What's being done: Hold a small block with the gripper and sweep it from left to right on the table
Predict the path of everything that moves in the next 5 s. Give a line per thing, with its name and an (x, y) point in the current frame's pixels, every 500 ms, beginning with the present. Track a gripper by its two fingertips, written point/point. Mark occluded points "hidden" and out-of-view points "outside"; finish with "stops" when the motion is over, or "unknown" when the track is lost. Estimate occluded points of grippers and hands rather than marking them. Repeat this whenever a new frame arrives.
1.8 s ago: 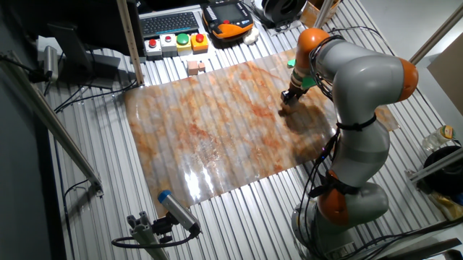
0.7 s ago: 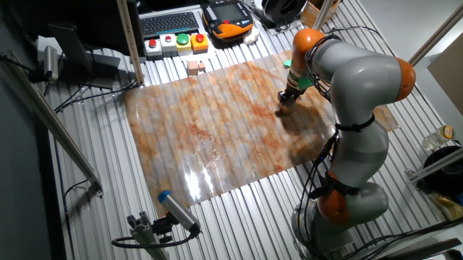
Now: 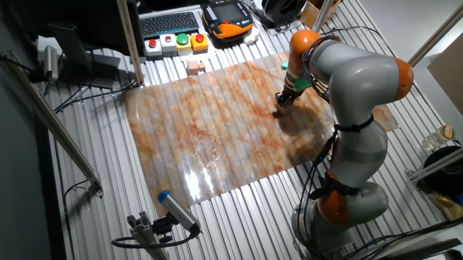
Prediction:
small wooden block: (285, 108) (284, 109) (283, 109) (282, 110) (281, 111) (279, 112) (277, 113) (275, 114) (274, 115) (272, 116) (271, 117)
gripper: (280, 104)/(290, 101) (279, 104)/(289, 101) (277, 104)/(287, 101) (276, 106)/(286, 103) (275, 107)/(285, 104) (273, 107)/(284, 105) (271, 109)/(281, 106) (269, 110)/(280, 107) (268, 111)/(278, 109) (266, 112)/(277, 110) (265, 113)/(276, 112)

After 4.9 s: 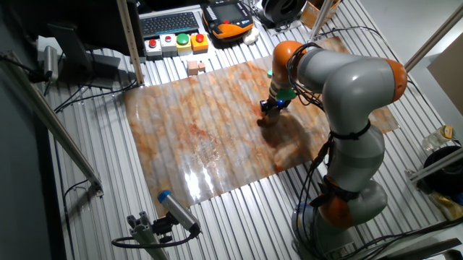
small wooden block: (271, 117) (270, 118) (269, 119) (268, 120) (268, 121) (268, 121) (268, 121) (266, 121) (264, 122) (263, 124) (261, 125)
gripper: (265, 113)/(276, 111) (264, 114)/(275, 112) (262, 115)/(273, 114) (261, 116)/(272, 115) (261, 116)/(272, 115) (261, 116)/(272, 114) (261, 116)/(272, 115) (260, 116)/(271, 115) (258, 118)/(269, 117) (256, 120)/(268, 119) (255, 121)/(266, 120)

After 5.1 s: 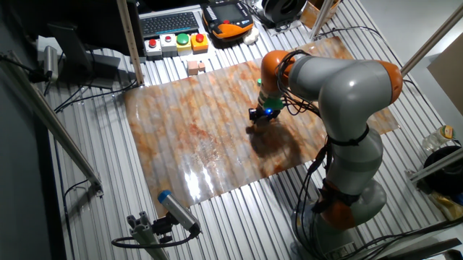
gripper: (254, 121)/(266, 121) (253, 123)/(264, 122) (253, 123)/(264, 123) (253, 123)/(264, 123) (253, 123)/(264, 123) (252, 122)/(266, 123) (251, 120)/(269, 121) (256, 113)/(274, 114) (264, 106)/(278, 106) (270, 103)/(280, 103) (273, 103)/(276, 103)

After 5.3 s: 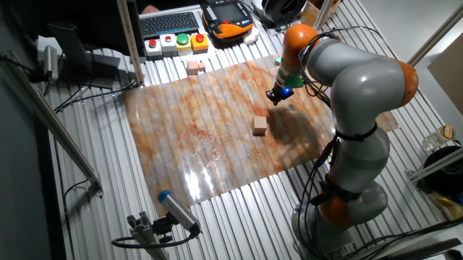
gripper: (274, 103)/(274, 103) (274, 103)/(274, 103) (274, 103)/(274, 103) (277, 102)/(277, 102) (283, 101)/(283, 101) (282, 106)/(282, 106) (282, 106)/(282, 106) (282, 106)/(282, 106) (287, 107)/(287, 107) stops

